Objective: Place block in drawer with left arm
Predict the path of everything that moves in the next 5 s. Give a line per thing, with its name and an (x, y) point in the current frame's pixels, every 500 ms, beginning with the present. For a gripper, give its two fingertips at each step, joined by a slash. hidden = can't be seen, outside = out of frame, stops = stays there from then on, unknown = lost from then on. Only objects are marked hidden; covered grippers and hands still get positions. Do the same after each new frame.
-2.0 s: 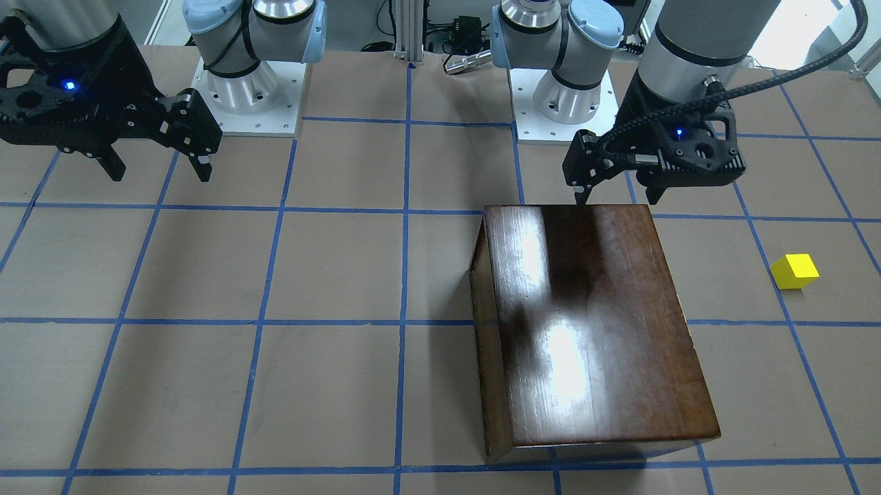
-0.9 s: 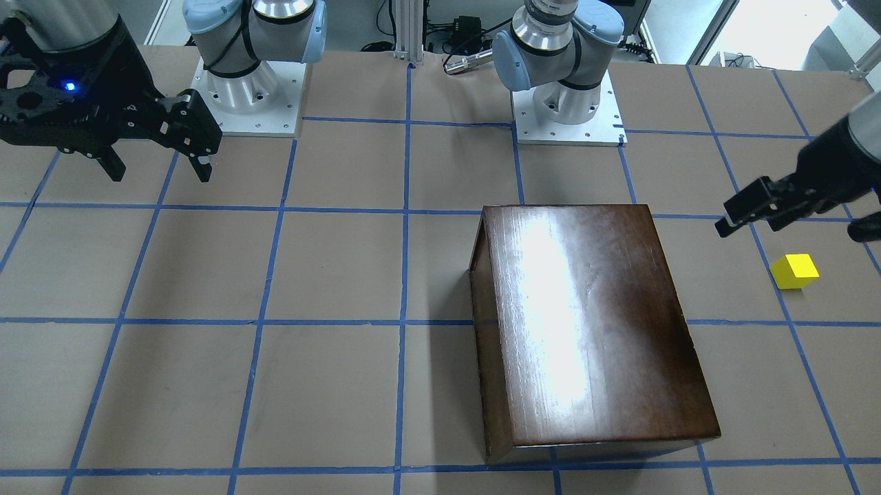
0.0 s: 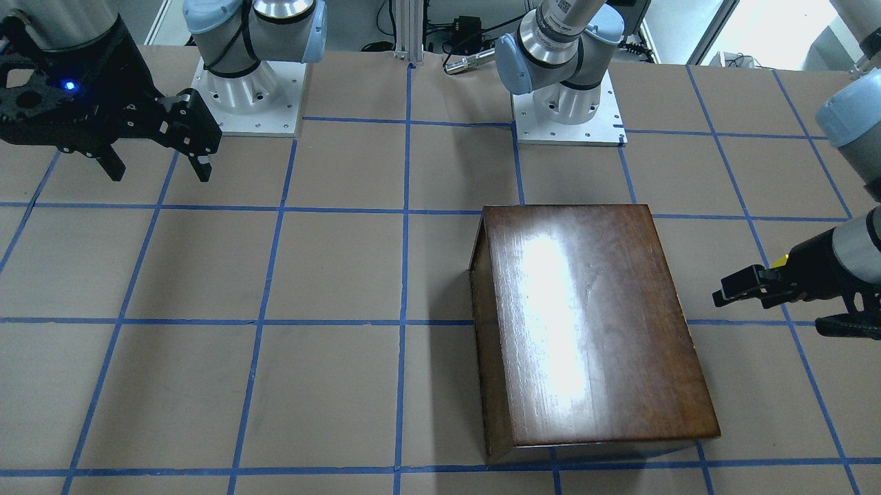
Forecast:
robot's left gripper: (759, 302)/(715, 300) (741, 316)/(699, 311) (725, 321)/(685, 314) (717, 323)/(678, 316) (713, 325)/(675, 318) (711, 326)/(673, 319) (709, 327)/(671, 320) (711, 326)/(673, 320) (718, 324)/(680, 319) (724, 324)/(684, 319) (735, 321)/(695, 317)

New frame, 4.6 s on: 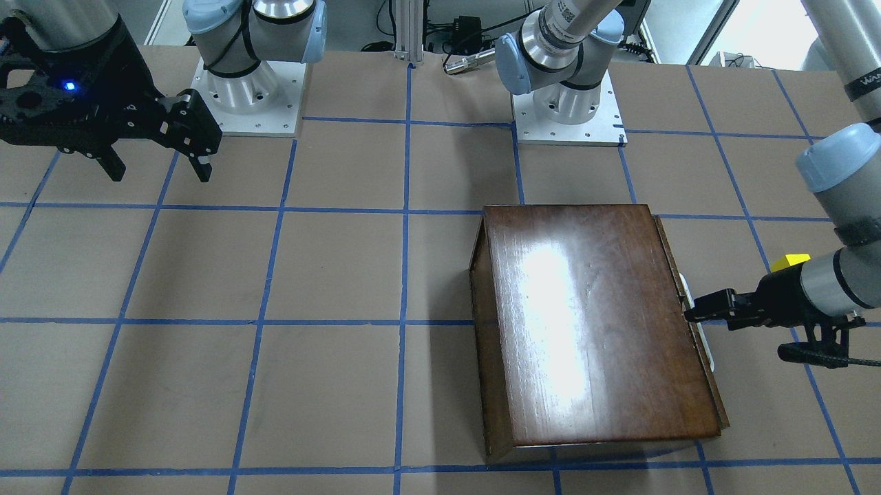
wooden drawer: (624, 325) (635, 325) (647, 325) (660, 325) (671, 325) (676, 325) stops
robot's left gripper: (725, 324)/(685, 318) (737, 320)/(697, 316) (748, 318)/(709, 315) (759, 315)/(720, 313) (770, 311)/(733, 311) (777, 309)/(739, 309) (785, 304)/(746, 303) (815, 282)/(771, 280) (868, 260)/(821, 242) (858, 267)/(817, 232) (828, 268)/(796, 231)

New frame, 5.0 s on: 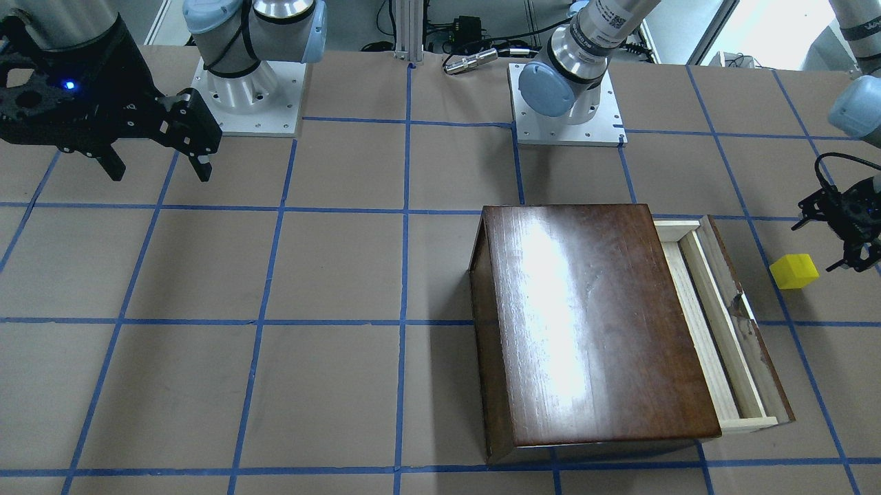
yellow block: (794, 271) (794, 271) (794, 271) (794, 271) (794, 271) (795, 271) (797, 269) (799, 267) (819, 258) (842, 248) (818, 249)
robot's left gripper: (828, 268)/(796, 231) (821, 278)/(794, 240) (816, 282)/(790, 244) (803, 283)/(780, 245) (802, 285)/(779, 247) (798, 287)/(777, 252) (793, 284)/(780, 260) (800, 284)/(786, 262) (828, 278)/(812, 256) (861, 269)/(844, 242) (823, 270)/(808, 240)

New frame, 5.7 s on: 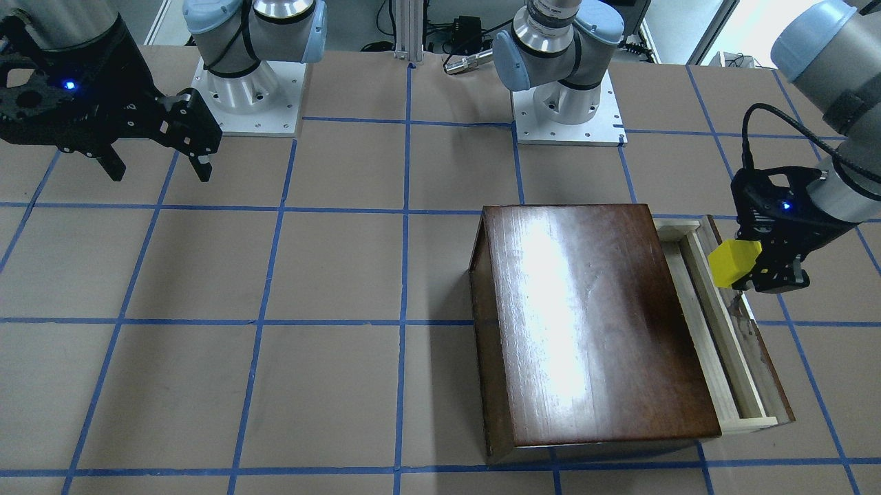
yellow block: (734, 263) (725, 273) (716, 284) (707, 290) (702, 295) (701, 300) (699, 305) stops
robot's left gripper: (736, 286)/(728, 255) (721, 293)/(712, 263) (716, 307)/(704, 276) (705, 311)/(695, 280) (706, 319)/(696, 288) (703, 321)/(692, 290) (710, 328)/(694, 283) (730, 300)/(704, 253) (694, 256)/(653, 210) (651, 231)/(593, 194) (653, 209)/(583, 190)

